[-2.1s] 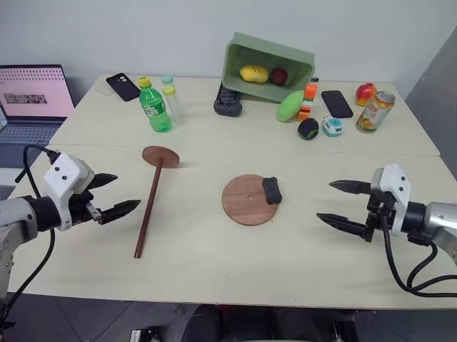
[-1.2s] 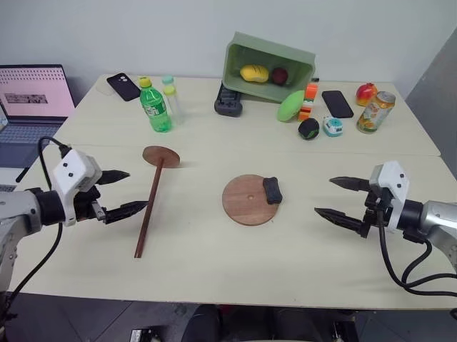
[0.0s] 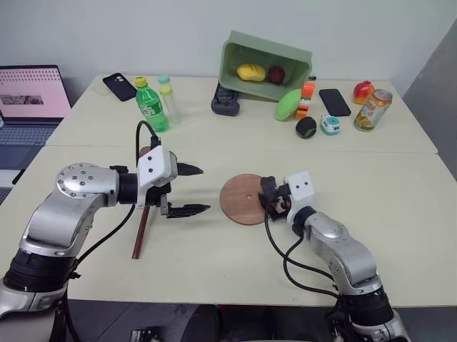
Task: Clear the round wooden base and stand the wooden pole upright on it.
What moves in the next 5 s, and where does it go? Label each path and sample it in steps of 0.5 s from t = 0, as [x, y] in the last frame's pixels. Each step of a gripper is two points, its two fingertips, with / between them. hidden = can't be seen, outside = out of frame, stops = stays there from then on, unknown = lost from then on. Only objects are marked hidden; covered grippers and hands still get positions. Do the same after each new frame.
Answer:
black sponge block: [269, 190] [285, 185] [330, 185] [392, 205] [394, 206] [397, 208] [394, 206] [395, 208] [397, 209] [397, 209] [401, 211]
wooden pole with round top: [151, 190] [152, 189] [153, 189] [149, 191] [150, 190] [153, 188] [149, 190] [149, 189] [150, 188] [149, 177] [165, 127]
left gripper: [204, 172]/[211, 206] [214, 169]/[220, 204] [242, 165]/[250, 201] [273, 165]/[282, 201] [219, 156]/[232, 187] [133, 158]/[153, 178] [143, 165]/[161, 176] [155, 174]/[167, 184] [154, 179]/[164, 189] [156, 171]/[164, 177] [174, 126]/[179, 130]
right gripper: [273, 188]/[258, 194] [290, 184]/[277, 191] [336, 184]/[323, 190] [397, 202]/[380, 205] [378, 193]/[362, 195] [288, 181]/[275, 215] [261, 194]/[251, 233] [253, 200]/[245, 242] [253, 204]/[247, 247] [256, 206]/[252, 250] [268, 203]/[262, 245]

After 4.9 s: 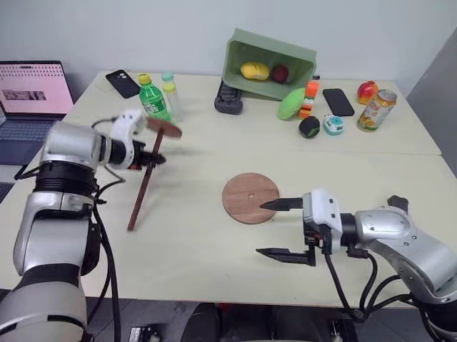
wooden pole with round top: [151, 163] [197, 123] [238, 117] [253, 128] [258, 130] [253, 132] [253, 135] [253, 139] [253, 141] [245, 135] [254, 140]
left gripper: [161, 157]/[166, 160] [209, 124]/[213, 127] [252, 120]/[256, 125] [268, 131]/[272, 135] [272, 133]/[276, 137] [266, 133]/[271, 138] [266, 135]/[270, 140] [266, 140]/[270, 144] [265, 142]/[270, 146] [250, 159]/[258, 167] [251, 175]/[261, 190]
right gripper: [259, 206]/[256, 250] [278, 201]/[267, 237] [290, 197]/[273, 228] [292, 201]/[273, 229] [289, 204]/[271, 232] stops

